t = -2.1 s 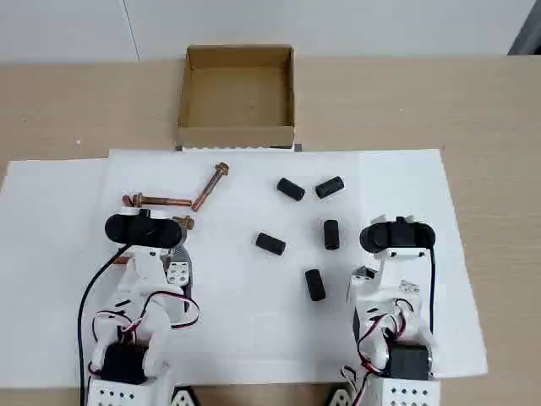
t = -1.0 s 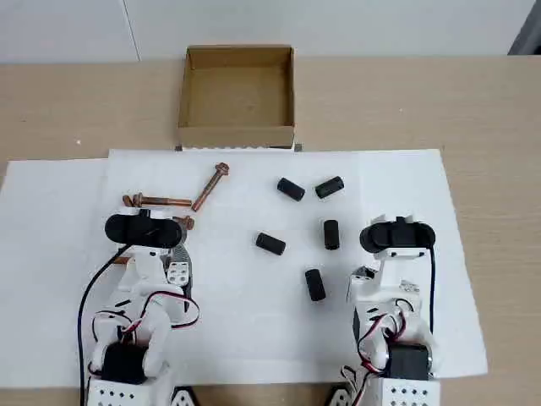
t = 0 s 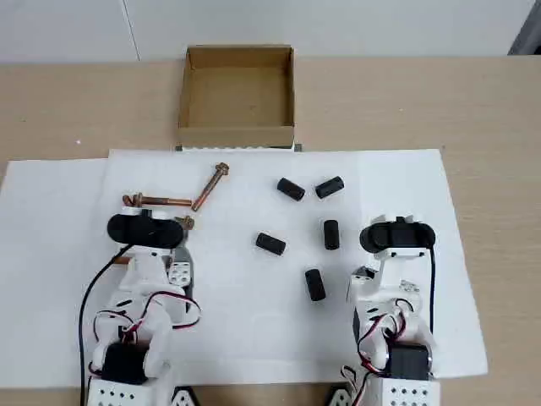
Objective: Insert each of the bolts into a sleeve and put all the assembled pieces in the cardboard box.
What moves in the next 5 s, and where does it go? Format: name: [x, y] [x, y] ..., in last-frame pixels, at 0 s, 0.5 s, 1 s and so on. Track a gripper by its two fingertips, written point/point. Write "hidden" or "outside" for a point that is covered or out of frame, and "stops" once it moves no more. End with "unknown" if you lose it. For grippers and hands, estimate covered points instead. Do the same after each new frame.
left gripper: [172, 226]/[178, 226] [180, 229]/[186, 231] [150, 202]/[157, 203] [131, 198]/[143, 198] [125, 206]/[144, 207] [128, 222]/[151, 224] [133, 236]/[157, 240] [137, 244]/[160, 249] [138, 248]/[161, 253] [137, 247]/[161, 252] [136, 240]/[159, 244]
right gripper: [377, 222]/[384, 222] [377, 222]/[384, 222] [377, 222]/[384, 222] [372, 224]/[379, 223] [369, 231]/[376, 230] [370, 220]/[382, 219] [364, 202]/[386, 201] [345, 209]/[371, 207] [322, 227]/[349, 224] [320, 236]/[342, 233] [322, 230]/[342, 227]

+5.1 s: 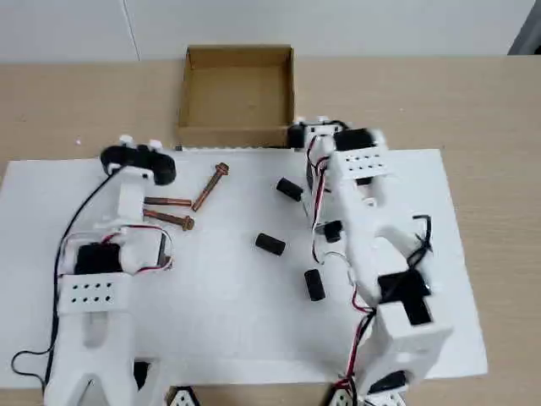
copper flange bolt: [211, 186] [211, 186] [211, 186] [211, 186] [211, 186] hidden hidden hidden [189, 189] [194, 198] [225, 220]
black cylindrical sleeve: [332, 228] [332, 237] [332, 240] [331, 238] [331, 238] [331, 238] [339, 233] [347, 229] [348, 229] [329, 237] hidden
left gripper: [135, 239]/[159, 243] [166, 205]/[190, 210] [191, 182]/[213, 190] [200, 177]/[223, 187] [204, 177]/[222, 186] [208, 178]/[218, 184] [204, 158]/[213, 163] [197, 164]/[207, 169] [190, 176]/[201, 181] [191, 184]/[203, 186] [211, 203]/[226, 200]
right gripper: [323, 228]/[341, 226] [323, 236]/[341, 234] [323, 240]/[340, 237] [322, 238]/[340, 235] [322, 238]/[340, 235] [322, 238]/[340, 235] [330, 234]/[349, 230] [338, 230]/[357, 227] [338, 229]/[358, 225] [309, 241]/[329, 233] [272, 262]/[291, 250]

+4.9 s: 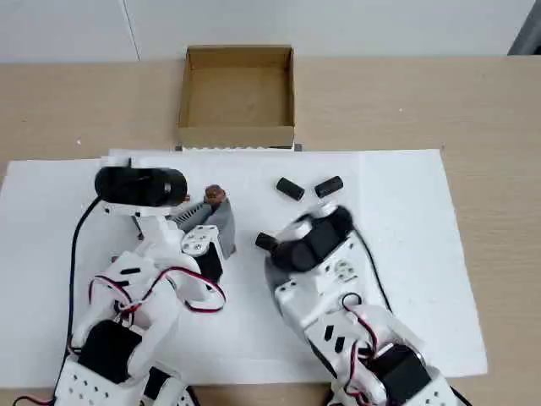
copper flange bolt: [224, 221] [231, 217] [240, 221] [254, 243] [269, 265] [278, 269] hidden hidden hidden hidden [267, 91]
black cylindrical sleeve: hidden hidden hidden hidden hidden [275, 261] hidden hidden hidden hidden [265, 87]
left gripper: [211, 204]/[225, 200] [214, 202]/[229, 196] [221, 206]/[237, 199] [237, 226]/[253, 220] [248, 247]/[266, 242] [249, 249]/[273, 250] [216, 221]/[239, 223] [181, 228]/[189, 228] [162, 247]/[170, 248] [162, 251]/[169, 252] [161, 255]/[168, 257]
right gripper: [273, 261]/[292, 250] [269, 266]/[287, 252] [266, 268]/[284, 254] [265, 268]/[283, 253] [266, 267]/[284, 253] [267, 267]/[285, 253] [272, 264]/[290, 250] [288, 254]/[307, 242] [294, 224]/[313, 216] [278, 164]/[295, 156] [261, 103]/[277, 96]

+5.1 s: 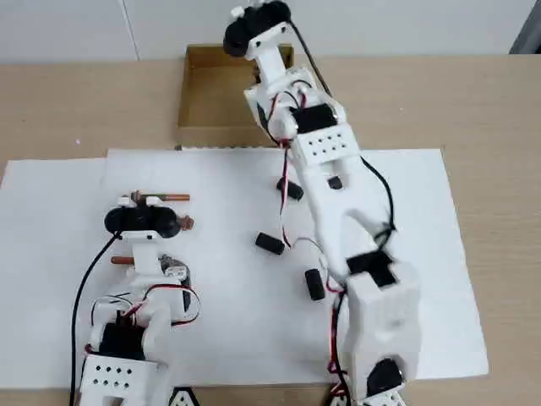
copper flange bolt: [267, 91] hidden hidden hidden hidden [276, 106] stops
black cylindrical sleeve: [265, 87] hidden hidden hidden hidden [276, 101] stops
left gripper: [161, 256]/[168, 258] [161, 256]/[168, 258] [161, 256]/[168, 258] [160, 256]/[167, 258] [158, 256]/[164, 257] [157, 256]/[164, 257] [157, 256]/[164, 257] [157, 256]/[164, 257] [157, 256]/[164, 257] [156, 256]/[163, 257] [150, 246]/[158, 246]
right gripper: [258, 91]/[273, 85] [262, 99]/[280, 92] [264, 106]/[285, 98] [267, 125]/[290, 116] [269, 180]/[292, 169] [264, 230]/[286, 216] [259, 246]/[279, 230] [265, 252]/[276, 236] [268, 249]/[277, 233] [294, 231]/[305, 217] [331, 228]/[345, 216]

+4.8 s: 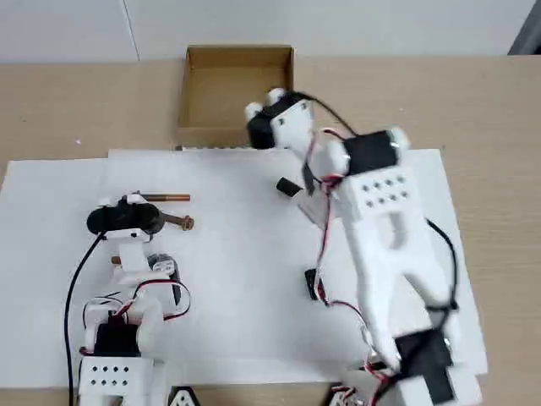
copper flange bolt: [143, 261] hidden [143, 261] [143, 261] [143, 261] [143, 261] [143, 261] hidden hidden [160, 231] [167, 234]
left gripper: [156, 255]/[162, 256] [143, 231]/[150, 232] [148, 246]/[160, 253] [145, 248]/[156, 265] [147, 250]/[156, 270] [140, 255]/[146, 276] [146, 251]/[152, 271] [150, 254]/[154, 269] [158, 241]/[162, 250] [168, 220]/[174, 228] [169, 221]/[178, 224]
right gripper: [314, 218]/[326, 205] [357, 244]/[372, 232] [367, 266]/[382, 254] [367, 266]/[382, 254] [364, 264]/[380, 252] [364, 263]/[380, 251] [364, 263]/[380, 251] [364, 263]/[380, 251] [366, 266]/[381, 255] [357, 268]/[373, 256] [329, 259]/[347, 247]

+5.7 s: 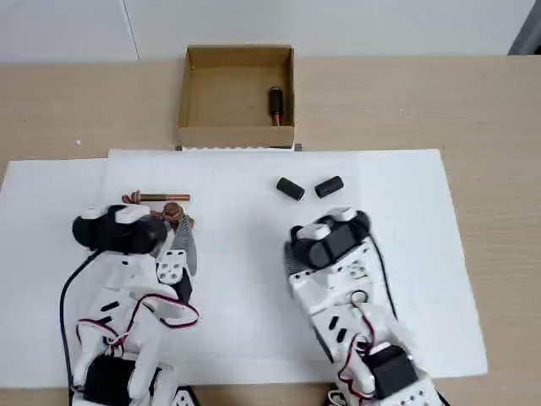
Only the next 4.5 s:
copper flange bolt: [178, 239] [209, 222] [225, 223] [235, 231] [240, 238] [256, 258] [260, 264] [270, 262] [298, 247] [333, 232]
black cylindrical sleeve: [302, 241] [268, 255] [262, 257] [260, 257] [258, 259] [258, 259] [257, 259] [265, 255] [293, 242] [330, 227]
left gripper: [171, 222]/[184, 217] [193, 213]/[207, 204] [207, 212]/[222, 203] [218, 218]/[233, 209] [224, 225]/[239, 217] [238, 242]/[255, 239] [234, 233]/[262, 240] [214, 220]/[236, 224] [184, 213]/[192, 213] [163, 217]/[170, 218]
right gripper: [290, 246]/[310, 235] [256, 261]/[276, 248] [252, 264]/[271, 250] [250, 265]/[270, 250] [249, 266]/[268, 252] [249, 266]/[268, 252] [249, 266]/[268, 252] [256, 262]/[276, 248] [283, 248]/[303, 236] [320, 230]/[341, 222]

